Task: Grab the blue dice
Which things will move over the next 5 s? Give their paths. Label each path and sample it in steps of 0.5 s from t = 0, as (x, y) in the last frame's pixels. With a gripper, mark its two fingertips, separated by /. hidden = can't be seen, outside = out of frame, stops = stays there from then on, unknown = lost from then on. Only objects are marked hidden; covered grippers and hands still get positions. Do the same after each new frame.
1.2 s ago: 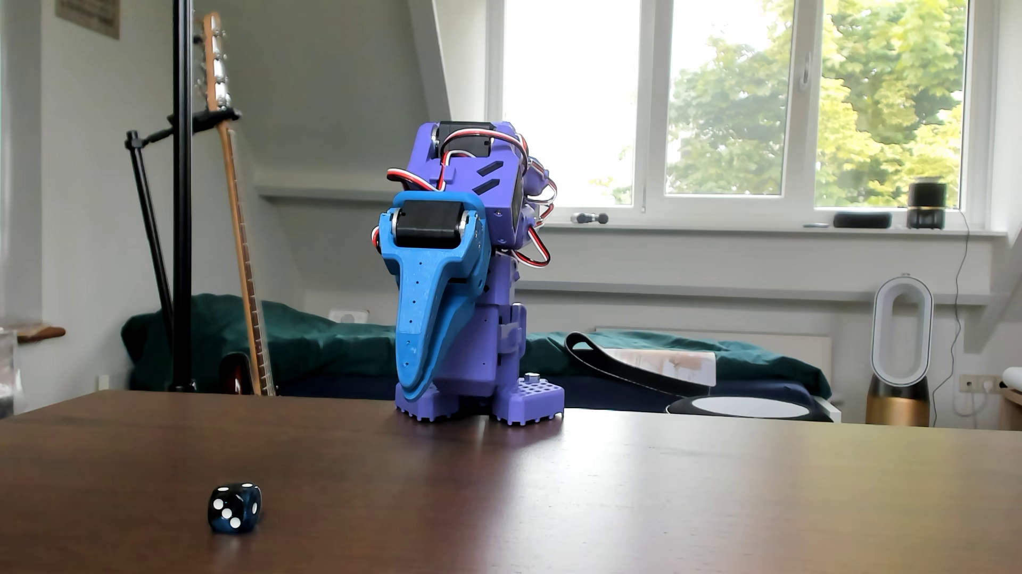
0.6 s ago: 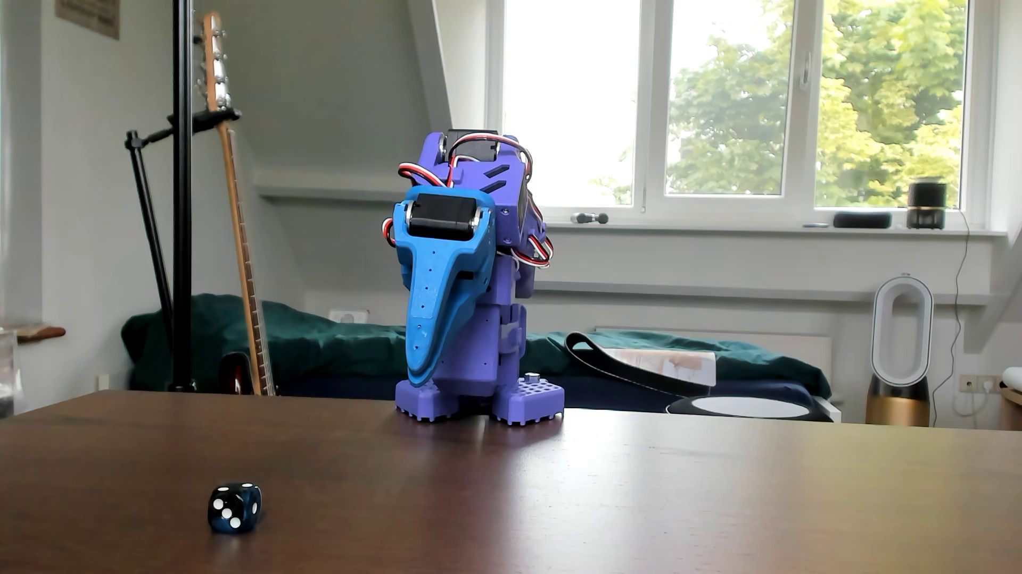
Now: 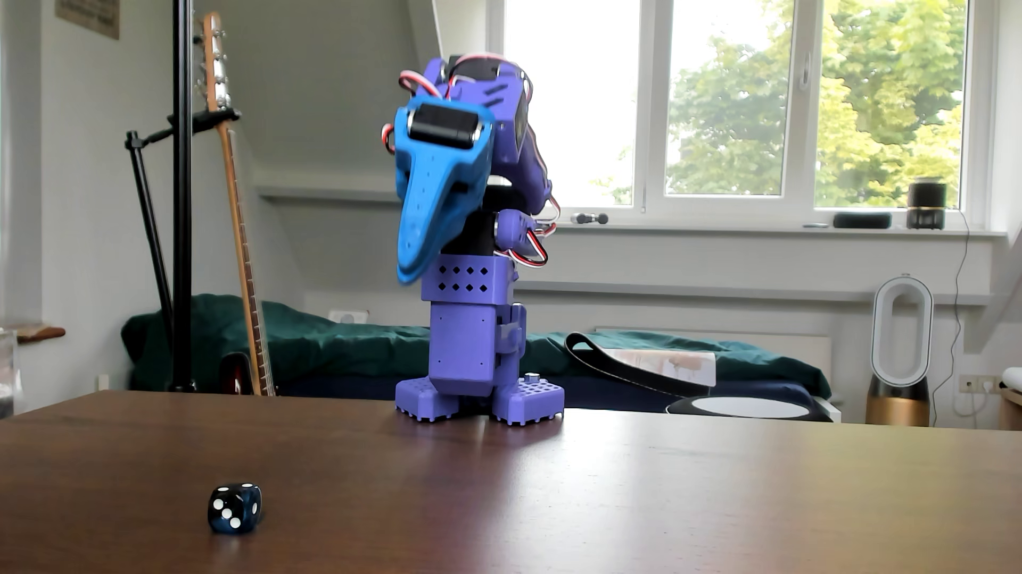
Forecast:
blue dice: (235, 509) (235, 509) (235, 509) (235, 509) (235, 509) (233, 509) (239, 501) (245, 494) (251, 486) (256, 469) hidden
blue robot gripper: (404, 274)/(406, 282) (407, 233)/(410, 228) (329, 339)/(343, 317) (251, 445)/(276, 405) (278, 515)/(297, 464) (254, 513)/(279, 467) (251, 512)/(272, 478) (249, 510)/(265, 489) (246, 509)/(257, 501) (248, 491)/(262, 485) outside

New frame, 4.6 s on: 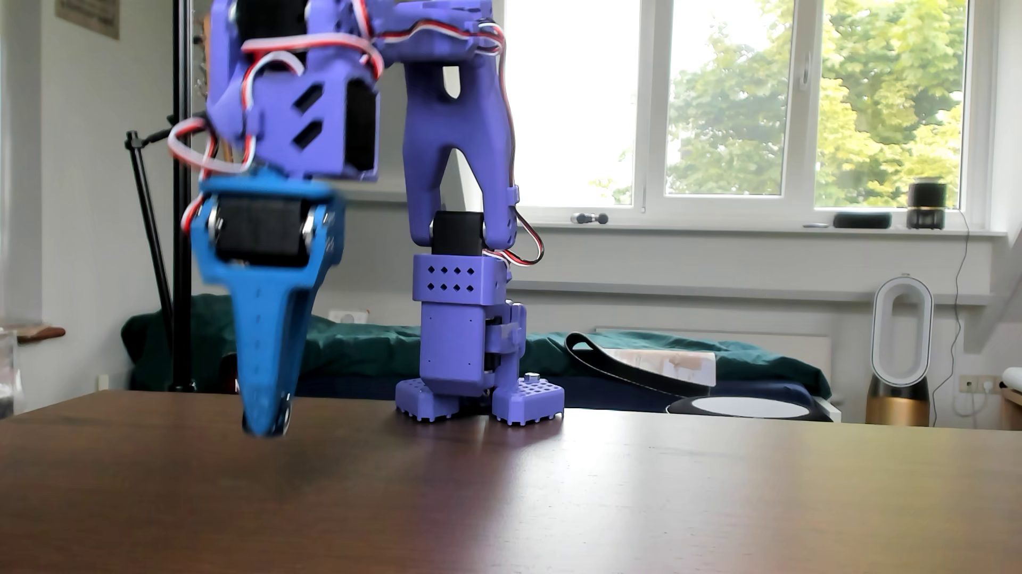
blue dice: (267, 415) hidden hidden (484, 190) (630, 458) (754, 458) stops
blue robot gripper: (260, 434)/(273, 429) outside outside (439, 27)/(444, 42) (441, 121)/(443, 130) (440, 261)/(441, 269) (444, 369)/(444, 377) (439, 361)/(440, 371) (429, 348)/(430, 357) stops

